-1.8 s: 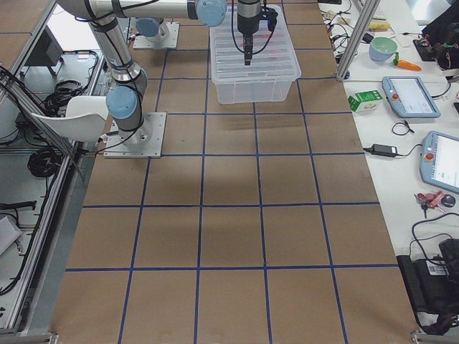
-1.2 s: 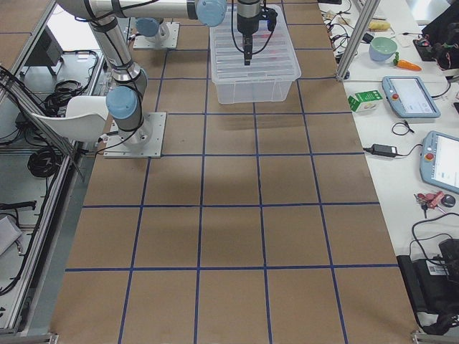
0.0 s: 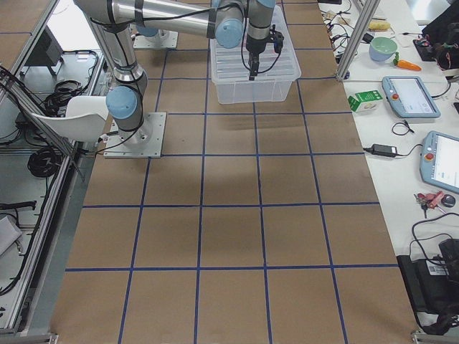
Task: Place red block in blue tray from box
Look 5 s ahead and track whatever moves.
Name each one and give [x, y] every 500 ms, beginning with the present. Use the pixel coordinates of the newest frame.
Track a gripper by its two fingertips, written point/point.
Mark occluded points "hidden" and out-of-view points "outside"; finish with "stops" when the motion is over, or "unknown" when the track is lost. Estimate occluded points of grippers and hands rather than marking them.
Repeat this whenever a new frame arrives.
clear plastic box lid: [253, 41] [253, 41] [253, 41] [253, 41] [254, 44] [255, 48] [255, 53] [256, 58] [256, 61] stops
robot's right gripper: [250, 63]/[250, 78] [257, 72]/[258, 86] [257, 75]/[258, 90] [257, 78]/[259, 92] [260, 82]/[262, 97] [263, 90]/[265, 105] [265, 98]/[266, 113] [268, 101]/[270, 117] [268, 103]/[271, 118] stops

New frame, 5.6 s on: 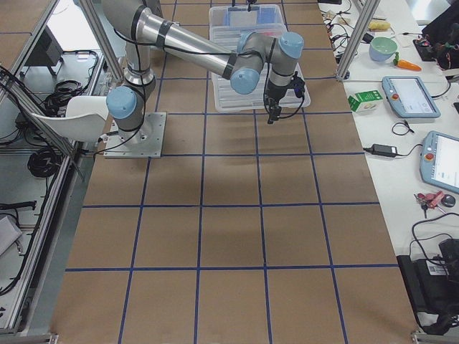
robot's left gripper: [235, 6]/[249, 10] [234, 12]/[249, 16] [235, 18]/[250, 22] [235, 25]/[249, 30] [235, 33]/[249, 37] [236, 38]/[250, 42] [239, 42]/[250, 45] [244, 42]/[249, 43] [245, 31]/[250, 32] [246, 7]/[251, 9] outside
robot's right gripper: [266, 107]/[270, 123] [266, 110]/[269, 127] [266, 111]/[269, 127] [267, 104]/[270, 121] [263, 90]/[266, 106] [258, 80]/[261, 96] [257, 78]/[260, 93] stops

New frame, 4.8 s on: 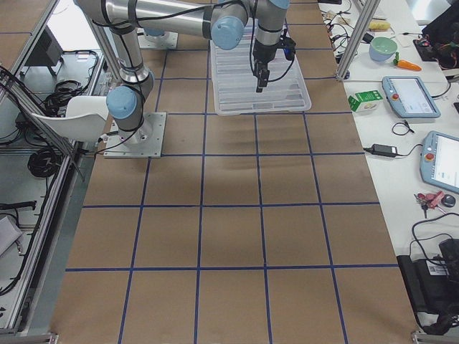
robot's left gripper: outside outside [248, 7]/[248, 10] [247, 7]/[247, 13] outside outside outside outside outside stops
robot's right gripper: [256, 76]/[259, 92] [255, 77]/[258, 92] [255, 78]/[257, 93] [255, 78]/[258, 93] [258, 85]/[260, 101] [265, 104]/[268, 121] [266, 111]/[271, 128] [263, 115]/[267, 132] [259, 115]/[263, 132] [258, 113]/[261, 130] [259, 106]/[261, 122]

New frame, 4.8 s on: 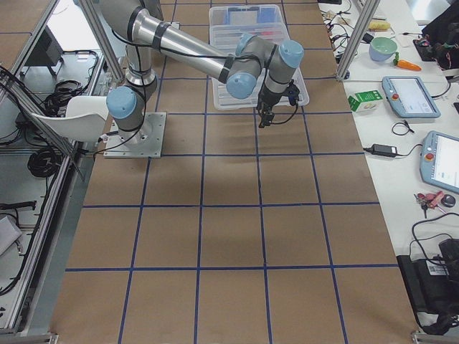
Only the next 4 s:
clear plastic box lid: [256, 62] [255, 56] [255, 50] [254, 45] [254, 43] stops
robot's right gripper: [258, 109]/[261, 126] [259, 100]/[261, 116] [259, 91]/[260, 106] [258, 87]/[258, 101] [257, 84]/[258, 99] [259, 82]/[260, 96] [260, 62]/[261, 77] [250, 49]/[251, 64] [242, 48]/[242, 62]

